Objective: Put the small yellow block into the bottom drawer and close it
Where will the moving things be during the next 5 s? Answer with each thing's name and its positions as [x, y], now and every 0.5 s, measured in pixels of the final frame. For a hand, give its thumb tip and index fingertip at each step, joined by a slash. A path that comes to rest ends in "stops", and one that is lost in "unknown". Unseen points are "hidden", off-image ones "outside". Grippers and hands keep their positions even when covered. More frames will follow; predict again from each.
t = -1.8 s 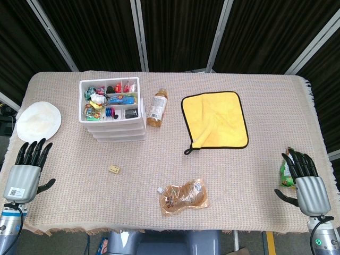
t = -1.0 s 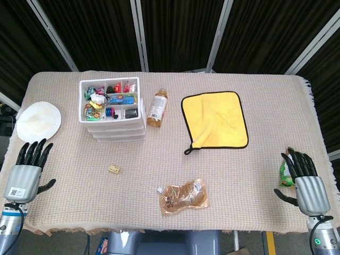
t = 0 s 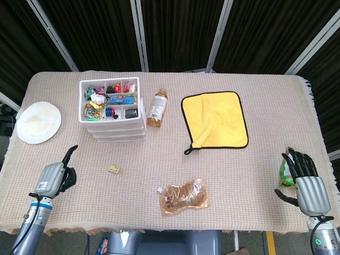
left robot hand: [73, 169]/[78, 146] [101, 166]/[106, 148] [110, 161]/[113, 145] [116, 155]/[118, 142] [118, 153]/[119, 141] [122, 151]/[123, 140] [125, 149]/[128, 139] [127, 149]/[130, 140] [127, 154]/[133, 146] [125, 158]/[133, 149] [120, 157]/[127, 144]

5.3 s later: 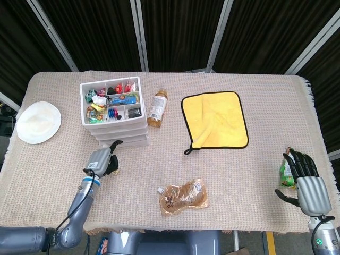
clear plastic drawer: [123, 135] [123, 135] [123, 139] [123, 149] [123, 152] stops
left robot hand: [115, 156]/[122, 142] [110, 156]/[116, 145] [108, 158]/[114, 151] [107, 163]/[114, 162] [108, 166]/[114, 158] [108, 174]/[114, 159] [107, 185]/[113, 168] [106, 183]/[113, 171] [112, 180]/[119, 170] stops

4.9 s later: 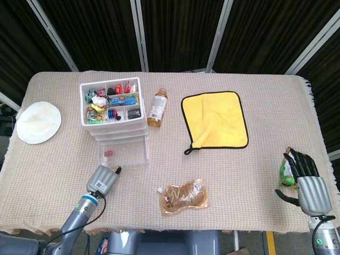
left robot hand: [113, 178]/[120, 169] [113, 177]/[117, 173] [112, 176]/[116, 171] [113, 175]/[117, 171] [117, 178]/[122, 175] [122, 179]/[127, 175] [122, 164]/[129, 158] [122, 161]/[132, 147] [122, 169]/[128, 157] [119, 177]/[124, 168] [116, 177]/[122, 169]

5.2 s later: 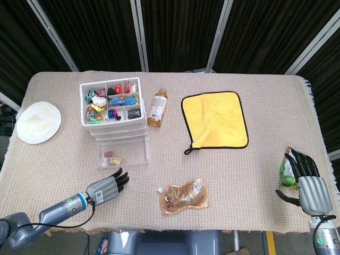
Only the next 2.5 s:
small yellow block: [115, 160] [115, 157] [115, 147] [114, 140] hidden hidden
clear plastic drawer: [123, 152] [123, 149] [122, 141] [122, 135] [122, 132] [122, 131]
left robot hand: [115, 176]/[121, 168] [114, 171]/[119, 163] [110, 161]/[114, 152] [109, 154]/[112, 146] [104, 151]/[106, 142] [103, 150]/[105, 141]

